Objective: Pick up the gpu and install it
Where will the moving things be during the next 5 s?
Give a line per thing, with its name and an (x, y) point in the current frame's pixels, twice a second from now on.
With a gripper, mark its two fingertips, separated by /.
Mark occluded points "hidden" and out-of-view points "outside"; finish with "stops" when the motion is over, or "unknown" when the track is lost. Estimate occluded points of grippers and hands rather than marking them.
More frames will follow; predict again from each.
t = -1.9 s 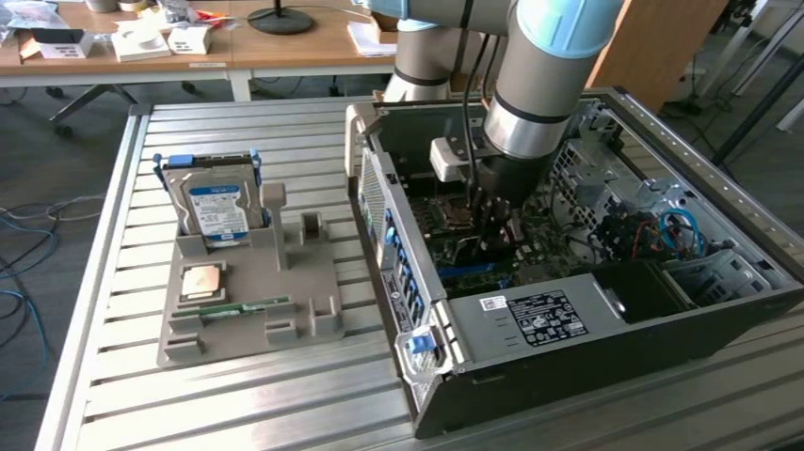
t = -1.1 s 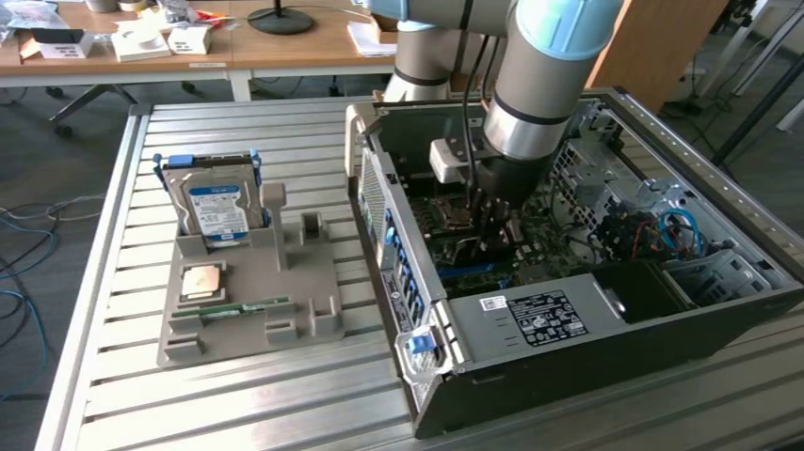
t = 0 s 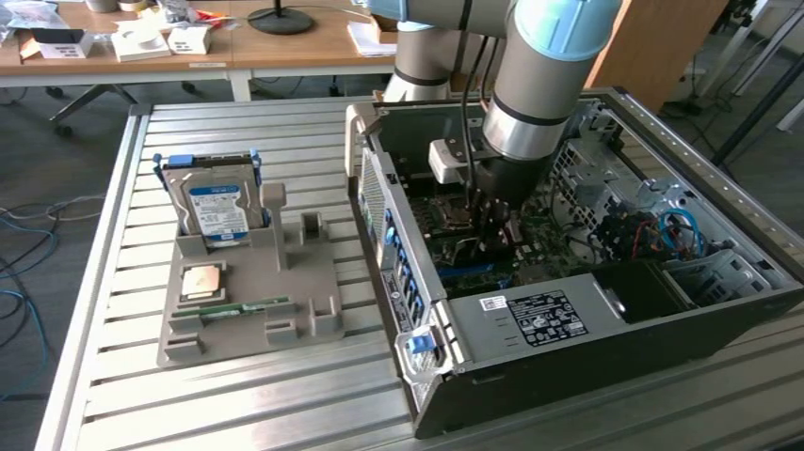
gripper: (475, 245)/(479, 254) (475, 245)/(479, 255) (474, 246)/(479, 255) (474, 246)/(479, 255) (474, 245)/(479, 256) (473, 243)/(480, 257) (474, 241)/(481, 255) (476, 236)/(483, 251) (477, 232)/(484, 246) (479, 227)/(486, 241) (480, 223)/(488, 237)

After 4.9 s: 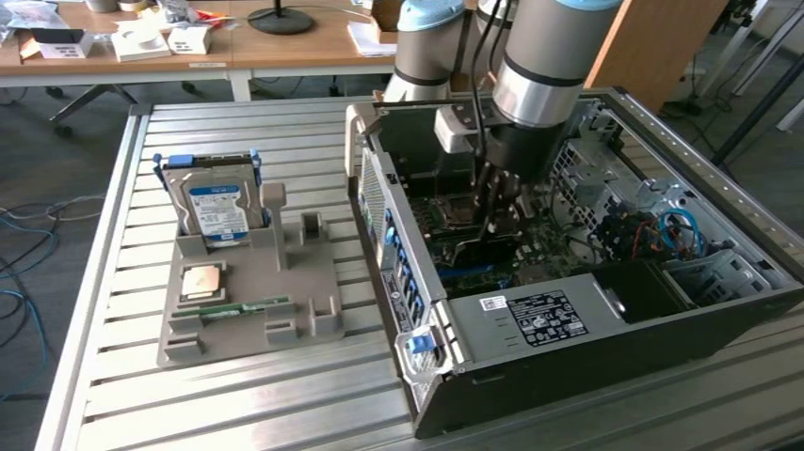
gripper: (480, 223)/(487, 238) (482, 219)/(489, 233) (483, 216)/(490, 231) (483, 216)/(490, 230) (483, 215)/(490, 229) (484, 212)/(491, 227) (484, 212)/(492, 226) (484, 212)/(492, 226) (484, 212)/(492, 226) (487, 218)/(488, 220) (488, 219)/(488, 219)

